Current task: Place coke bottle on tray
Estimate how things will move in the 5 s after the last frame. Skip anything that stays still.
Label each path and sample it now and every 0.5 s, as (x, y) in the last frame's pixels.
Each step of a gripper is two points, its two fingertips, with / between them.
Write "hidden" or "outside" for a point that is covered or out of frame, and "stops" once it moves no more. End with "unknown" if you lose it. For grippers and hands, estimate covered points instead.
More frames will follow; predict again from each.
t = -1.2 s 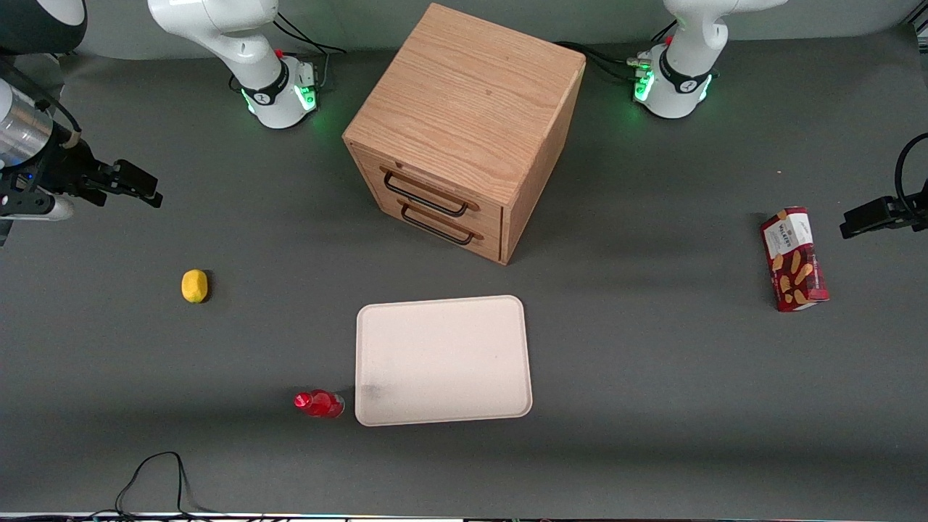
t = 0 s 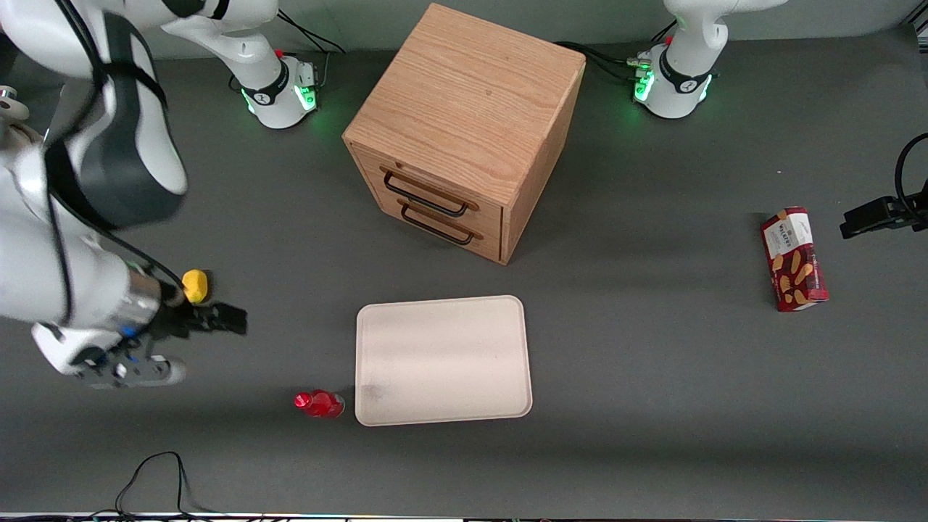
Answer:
red coke bottle: (320, 403) (320, 403) (320, 403) (320, 403) (320, 403) (311, 394) (296, 379) (309, 352) (331, 351) (357, 369) (370, 382)
gripper: (191, 332)/(243, 329) (256, 390)/(302, 387) (276, 406)/(320, 402) (283, 405)/(322, 402) (292, 404)/(321, 401) (297, 404)/(314, 403) (276, 378)/(294, 375) (269, 342)/(290, 337) (311, 348)/(331, 342) (343, 371)/(361, 366) (353, 381)/(370, 376)

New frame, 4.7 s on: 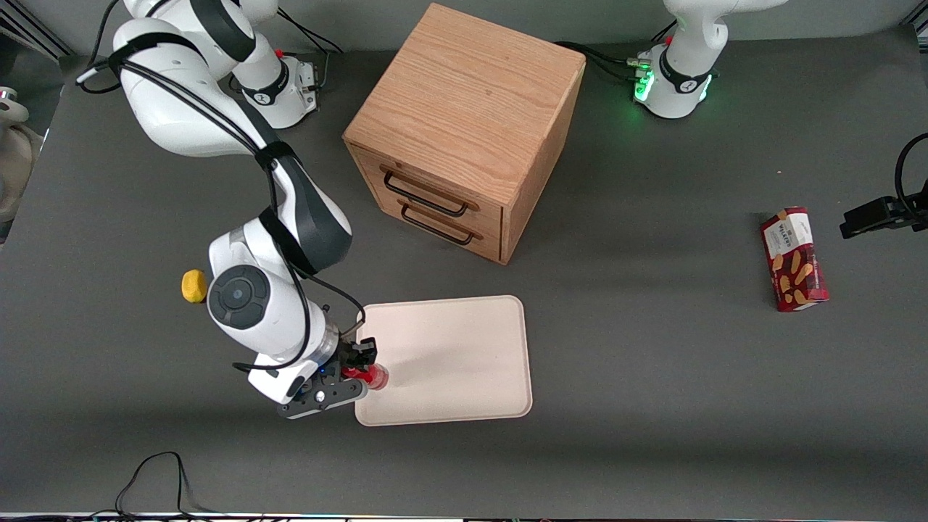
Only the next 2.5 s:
gripper: (347, 373)/(365, 368) (355, 384)/(372, 379) (356, 388)/(374, 383) (335, 396)/(380, 383) (252, 336)/(301, 329) (131, 203)/(179, 205)

